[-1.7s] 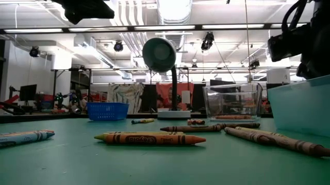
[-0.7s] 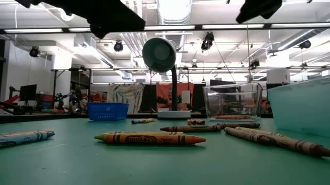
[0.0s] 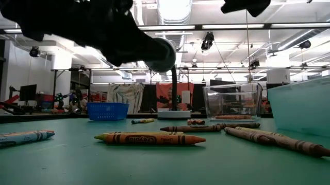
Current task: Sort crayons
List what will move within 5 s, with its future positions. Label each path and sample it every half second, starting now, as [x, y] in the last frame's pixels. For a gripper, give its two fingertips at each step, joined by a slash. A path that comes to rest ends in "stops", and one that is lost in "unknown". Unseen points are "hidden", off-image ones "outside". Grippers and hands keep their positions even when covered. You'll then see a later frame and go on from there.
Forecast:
brown crayon: [191, 128] [191, 128] [191, 128] [191, 128] [191, 128] [183, 108] [138, 74] [100, 59] [95, 58] [98, 73] [103, 92]
robot's left gripper: [164, 54]/[165, 51] [184, 81]/[188, 79] [192, 108]/[196, 110] [190, 119]/[192, 121] [190, 125]/[192, 127] [185, 111]/[185, 111] [141, 63]/[141, 63] [94, 56]/[94, 56] [92, 53]/[92, 53] [98, 77]/[98, 77] [104, 96]/[104, 96]
robot's right gripper: [225, 4]/[222, 11] outside/[215, 2] outside/[215, 3] outside/[215, 2] outside/[214, 2] outside/[214, 2] outside/[215, 3] outside/[215, 3] outside/[213, 5] [197, 24]/[199, 27] [196, 51]/[198, 52]

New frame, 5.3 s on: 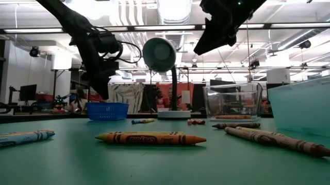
robot's left gripper: [105, 98]/[106, 98] [109, 78]/[111, 77] [118, 34]/[118, 30] [117, 13]/[116, 8] [117, 21]/[115, 16] [118, 23]/[118, 19] [119, 24]/[119, 20] [119, 35]/[119, 32] [131, 73]/[132, 73] [136, 93]/[138, 93] [137, 103]/[139, 104]
robot's right gripper: [195, 52]/[197, 53] [194, 51]/[196, 52] [180, 34]/[181, 38] [176, 55]/[176, 57] [218, 57]/[219, 59] [234, 60]/[235, 62] [228, 79]/[228, 80] [228, 78]/[228, 79] [240, 67]/[239, 68] [238, 49]/[237, 50] [229, 44]/[228, 45]

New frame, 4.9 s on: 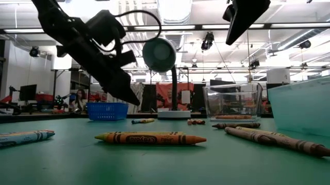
light blue crayon: [138, 121] [138, 121] [138, 121] [139, 121] [141, 121] [143, 111] [141, 73] hidden hidden hidden hidden
dark blue crayon: [140, 121] [140, 121] [141, 121] [143, 121] [146, 121] [150, 122] stops
peach crayon: [145, 121] [145, 121] [149, 121] [154, 121] [158, 121] [163, 121] stops
yellow-green crayon: [148, 121] [148, 121] [152, 121] [158, 121] [164, 121] [168, 121] [171, 121] stops
robot's left gripper: [136, 100]/[138, 102] [135, 112]/[137, 115] [134, 117]/[137, 120] [134, 119]/[137, 121] [135, 121]/[136, 121] [135, 112]/[135, 112] [140, 73]/[140, 73] [128, 13]/[128, 13] outside outside outside
robot's right gripper: [230, 44]/[229, 45] [227, 44]/[226, 44] [223, 42]/[223, 43] [223, 42]/[223, 43] [221, 42]/[220, 43] [214, 50]/[214, 51] [176, 32]/[176, 33] outside/[156, 1] outside outside outside

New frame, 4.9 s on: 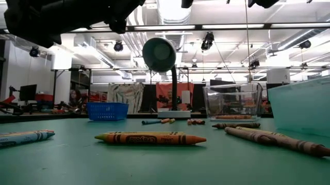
light blue crayon: hidden [155, 2] [233, 30] hidden hidden hidden hidden hidden hidden hidden hidden
robot's left gripper: outside outside outside outside outside [159, 37]/[159, 30] [147, 74]/[147, 73] [138, 80]/[139, 79] [112, 75]/[113, 70] [80, 69]/[86, 56] [83, 55]/[91, 33]
robot's right gripper: outside outside [213, 22]/[213, 22] outside outside [234, 45]/[229, 48] outside outside outside [184, 3]/[183, 5] [186, 2]/[184, 5]

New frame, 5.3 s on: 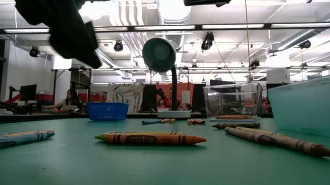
robot's left gripper: [99, 64]/[91, 47] [138, 63]/[129, 58] [152, 60]/[146, 59] [144, 76]/[139, 72] [150, 91]/[145, 88] [147, 98]/[139, 98] [144, 108]/[136, 110] [143, 115]/[136, 118] [142, 117]/[134, 119] [143, 129]/[136, 132] [142, 129]/[139, 133]
robot's right gripper: [186, 1]/[184, 4] [186, 2]/[184, 5] outside/[190, 1] outside outside/[192, 0] outside/[192, 2] outside/[193, 3] [197, 2]/[195, 7] stops

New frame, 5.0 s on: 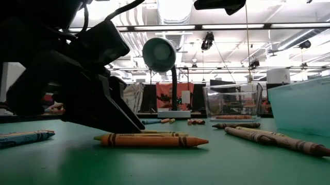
yellow crayon: [145, 134] [150, 133] [94, 95] [39, 58] [6, 36] hidden hidden hidden hidden hidden hidden
robot's left gripper: [142, 129]/[139, 133] [140, 145]/[139, 146] [137, 107]/[136, 107] [92, 32]/[92, 32] outside outside outside outside outside outside [83, 11]/[79, 6]
robot's right gripper: [197, 3]/[195, 8] [197, 3]/[195, 8] [197, 3]/[195, 8] [197, 2]/[195, 7] [196, 1]/[194, 6] [196, 0]/[194, 6] [196, 0]/[194, 6] [196, 0]/[194, 6] [196, 0]/[194, 6] [192, 5]/[192, 11] [190, 23]/[192, 27]

